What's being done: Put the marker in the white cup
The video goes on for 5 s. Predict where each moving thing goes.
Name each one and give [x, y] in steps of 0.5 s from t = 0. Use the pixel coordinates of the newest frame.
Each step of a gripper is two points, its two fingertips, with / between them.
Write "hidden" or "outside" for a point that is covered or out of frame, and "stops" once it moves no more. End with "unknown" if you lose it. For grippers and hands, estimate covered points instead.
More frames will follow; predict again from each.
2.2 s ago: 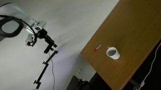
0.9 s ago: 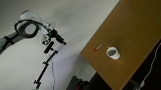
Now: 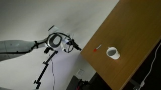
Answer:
gripper: [81, 49]/[78, 46] [84, 51]/[81, 48] [85, 51]/[82, 48] [87, 51]/[84, 48] [92, 49]/[89, 46] [95, 48]/[92, 45] [97, 48]/[95, 45] [98, 48]/[96, 45] [99, 48]/[97, 45] [99, 47]/[98, 47] [99, 47]/[98, 46]

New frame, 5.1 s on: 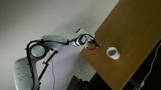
grey marker with red cap: [98, 47] [98, 44] [99, 41] [100, 41] [100, 42] [100, 42] [100, 43] [101, 43] [103, 43] [106, 45] [107, 48]
gripper: [99, 46]/[98, 45] [99, 43]/[99, 42] [100, 41]/[100, 39] [101, 41]/[101, 40] [100, 43]/[101, 41] [99, 44]/[101, 42] [99, 44]/[101, 42] [100, 44]/[101, 42] [103, 44]/[105, 42] [106, 46]/[108, 44] [107, 50]/[109, 48]

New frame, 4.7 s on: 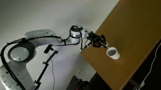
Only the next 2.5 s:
grey marker with red cap: [107, 47] [107, 49] [110, 51] [113, 52] stops
gripper: [107, 48]/[108, 46] [107, 50]/[109, 48] [109, 49]/[111, 47] [109, 48]/[112, 45] [104, 46]/[110, 40] [101, 42]/[106, 35]

